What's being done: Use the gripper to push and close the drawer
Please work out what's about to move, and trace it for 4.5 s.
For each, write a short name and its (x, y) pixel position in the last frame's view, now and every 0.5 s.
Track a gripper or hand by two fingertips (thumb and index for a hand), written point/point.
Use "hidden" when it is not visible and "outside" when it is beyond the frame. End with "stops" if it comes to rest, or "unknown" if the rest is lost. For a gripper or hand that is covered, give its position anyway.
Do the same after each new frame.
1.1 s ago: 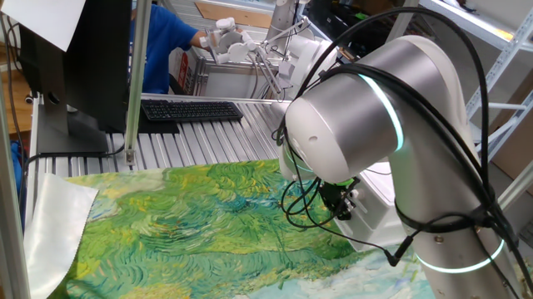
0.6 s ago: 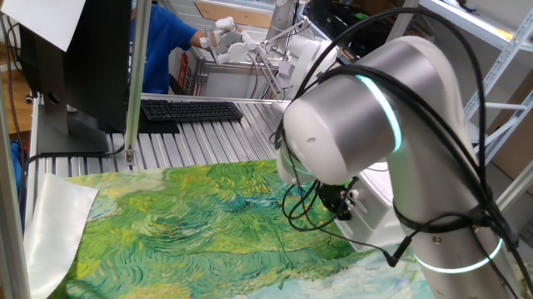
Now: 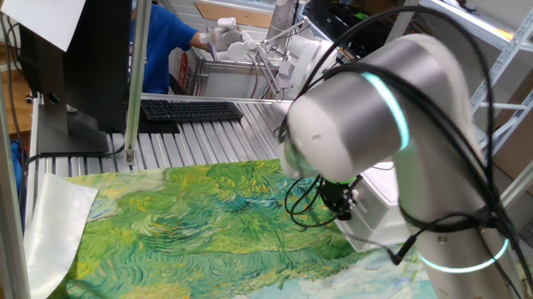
human hand on the left: outside outside outside outside outside outside outside (189, 90)/(197, 95) (197, 100)/(206, 107) (197, 100)/(206, 107)
human hand on the right: (208, 38)/(216, 47) (206, 39)/(214, 47) (205, 39)/(214, 47) (206, 44)/(216, 48) (207, 45)/(216, 48) (212, 46)/(217, 51) (217, 49)/(217, 57) (221, 51)/(221, 61) stops
gripper: (334, 214)/(334, 214) (331, 212)/(331, 212) (324, 207)/(324, 207) (317, 206)/(317, 206) (313, 201)/(313, 201) stops

